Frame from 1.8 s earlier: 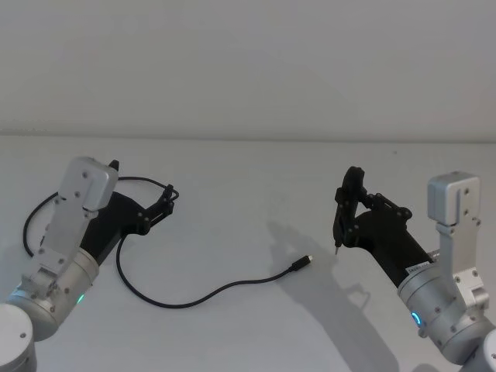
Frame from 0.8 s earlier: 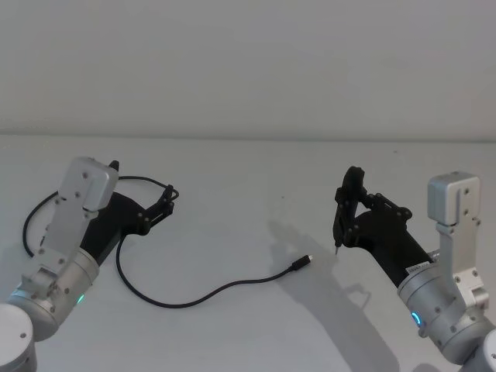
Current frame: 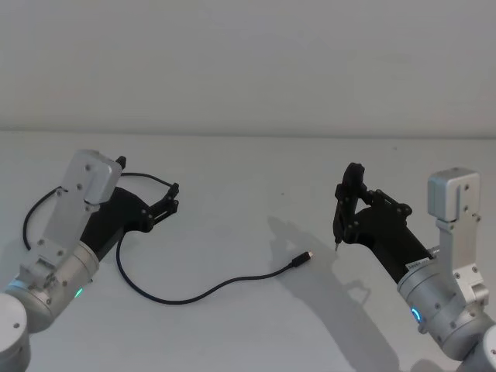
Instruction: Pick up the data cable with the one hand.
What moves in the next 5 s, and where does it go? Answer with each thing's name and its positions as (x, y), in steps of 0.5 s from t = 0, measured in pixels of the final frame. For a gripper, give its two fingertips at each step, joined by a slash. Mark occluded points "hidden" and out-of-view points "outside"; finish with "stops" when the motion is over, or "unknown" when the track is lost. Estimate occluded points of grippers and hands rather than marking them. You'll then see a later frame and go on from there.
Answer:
left gripper: (122, 157)/(176, 184) (143, 166)/(191, 201) (161, 195)/(197, 238) (173, 226)/(201, 270) (188, 240)/(213, 285) (196, 244)/(220, 288) (204, 247)/(228, 290) (211, 250)/(234, 292) (214, 252)/(235, 289) (217, 255)/(236, 287) (219, 257)/(235, 285)

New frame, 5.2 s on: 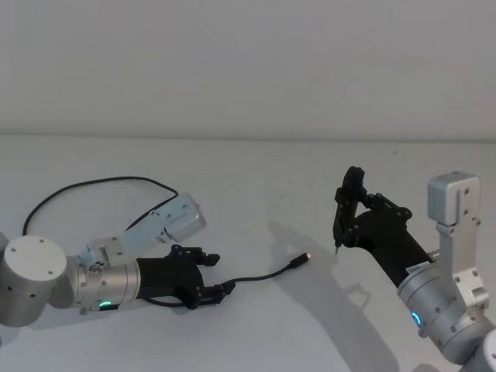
black data cable: (146, 243) (145, 241) (144, 236) (143, 235) (141, 232) (142, 231) (147, 223) (150, 217) stops
black voltage tester pen: (346, 205) (346, 205) (346, 202) (346, 202) (346, 202) (348, 199) (357, 174) (364, 154) (363, 152) (362, 149) (360, 147)
left gripper: (219, 257)/(235, 284) (220, 259)/(234, 281) (221, 258)/(231, 276) (222, 260)/(230, 274) (222, 266)/(225, 270) (225, 263)/(227, 267) (233, 246)/(236, 251) (241, 232)/(243, 238) (242, 230)/(244, 236) stops
right gripper: (340, 190)/(359, 187) (340, 189)/(359, 186) (340, 187)/(359, 184) (340, 187)/(359, 184) (340, 187)/(359, 184) (342, 184)/(360, 181) (352, 157)/(371, 157) (360, 136)/(379, 138) (360, 133)/(378, 136) (360, 130)/(378, 134) (358, 128)/(375, 133)

